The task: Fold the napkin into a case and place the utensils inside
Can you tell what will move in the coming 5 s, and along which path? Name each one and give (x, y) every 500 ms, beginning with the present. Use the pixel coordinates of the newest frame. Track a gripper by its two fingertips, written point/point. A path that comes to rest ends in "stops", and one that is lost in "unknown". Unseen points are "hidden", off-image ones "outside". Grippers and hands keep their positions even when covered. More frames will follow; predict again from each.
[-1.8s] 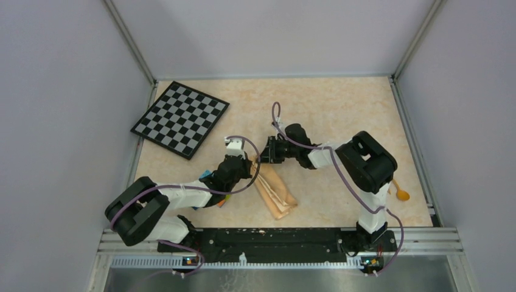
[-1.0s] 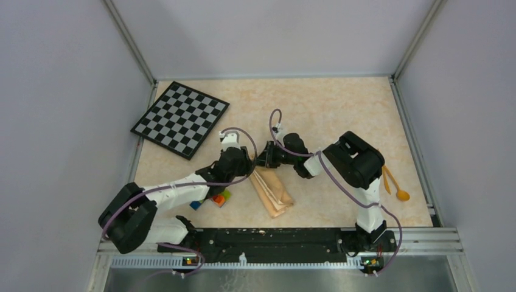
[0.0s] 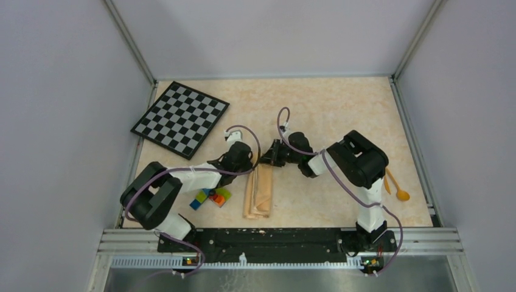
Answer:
orange folded napkin: (259, 186) (261, 185) (261, 185) (261, 185) (265, 184) (269, 184) stops
robot's left gripper: (250, 164)/(251, 164) (257, 153)/(264, 155) (259, 154)/(261, 155) (258, 153)/(260, 154) (255, 155)/(259, 156) (253, 157)/(253, 157) (252, 159)/(252, 159) (253, 159)/(253, 159) (253, 159)/(253, 159) (253, 156)/(254, 157) (247, 153)/(250, 153)

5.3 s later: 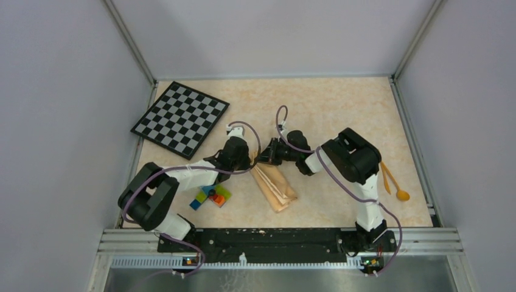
robot's left gripper: (250, 160)/(250, 160) (252, 156)/(253, 156) (257, 156)/(259, 156) (254, 151)/(266, 151) (254, 186)/(263, 183) (260, 189)/(265, 187) stops
robot's right gripper: (254, 160)/(254, 160) (255, 159)/(256, 159) (258, 162)/(258, 162) (266, 156)/(272, 154) (272, 182)/(281, 176) (272, 194)/(281, 185) (273, 195)/(280, 187) (272, 189)/(272, 189) (272, 193)/(272, 193) (267, 191)/(267, 191) (265, 195)/(265, 195)

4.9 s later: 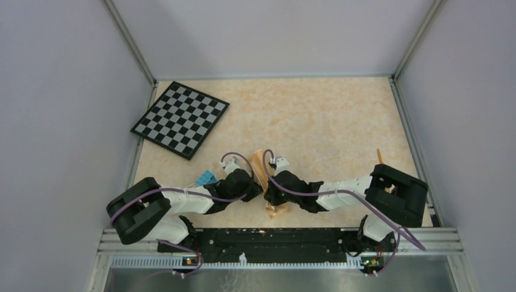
robot's left gripper: (264, 190)/(264, 189) (249, 181)/(249, 181) (263, 165)/(263, 165) (265, 169)/(265, 169) (258, 155)/(266, 155) (254, 155)/(259, 155) (253, 157)/(260, 157) (255, 158)/(262, 159) stops
robot's right gripper: (265, 195)/(266, 195) (265, 195)/(265, 195) (266, 194)/(266, 194) (273, 183)/(279, 181) (263, 161)/(269, 161) (261, 155)/(265, 155) (262, 154)/(262, 154) (263, 154)/(263, 154) (264, 155)/(264, 155) (263, 156)/(263, 156) (260, 159)/(260, 159)

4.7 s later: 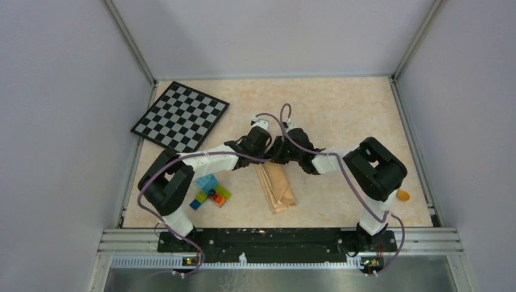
robot's left gripper: (258, 156)/(258, 156) (258, 158)/(258, 158) (255, 157)/(255, 157) (256, 159)/(256, 159) (258, 161)/(258, 161) (254, 148)/(256, 148) (252, 152)/(254, 152) (246, 163)/(248, 163) (248, 161)/(250, 161) (244, 164)/(247, 163) (244, 158)/(247, 157)
robot's right gripper: (263, 157)/(263, 157) (257, 157)/(257, 157) (256, 158)/(260, 160) (261, 160)/(261, 160) (255, 157)/(255, 157) (259, 158)/(260, 158) (262, 155)/(262, 156) (258, 154)/(259, 154) (250, 157)/(251, 157) (254, 159)/(254, 159) (248, 159)/(249, 159)

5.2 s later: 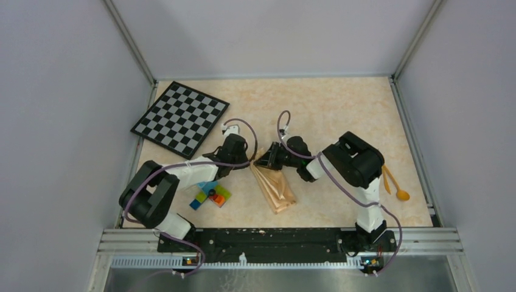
robot's left gripper: (244, 161)/(247, 160) (247, 159)/(253, 158) (249, 161)/(254, 161) (249, 162)/(255, 162) (251, 155)/(258, 155) (254, 156)/(257, 157) stops

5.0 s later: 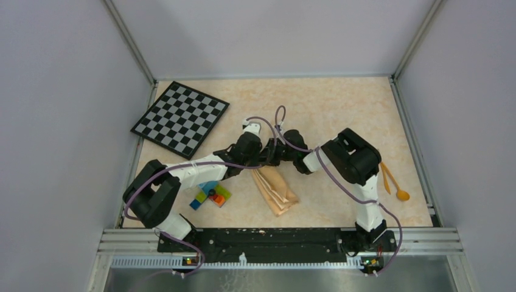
robot's left gripper: (256, 158)/(256, 158) (252, 157)/(258, 157) (257, 155)/(257, 155) (259, 161)/(259, 161) (257, 162)/(264, 161) (253, 190)/(260, 187) (263, 188)/(263, 188) (262, 188)/(262, 188) (254, 191)/(258, 189) (258, 188)/(268, 183) (261, 187)/(261, 187)
robot's right gripper: (252, 161)/(252, 161) (255, 159)/(257, 160) (261, 163)/(262, 163) (268, 182)/(271, 182) (269, 178)/(276, 174) (271, 192)/(279, 184) (274, 189)/(275, 188) (267, 192)/(267, 192) (267, 194)/(267, 194) (267, 193)/(267, 193) (264, 196)/(273, 190)

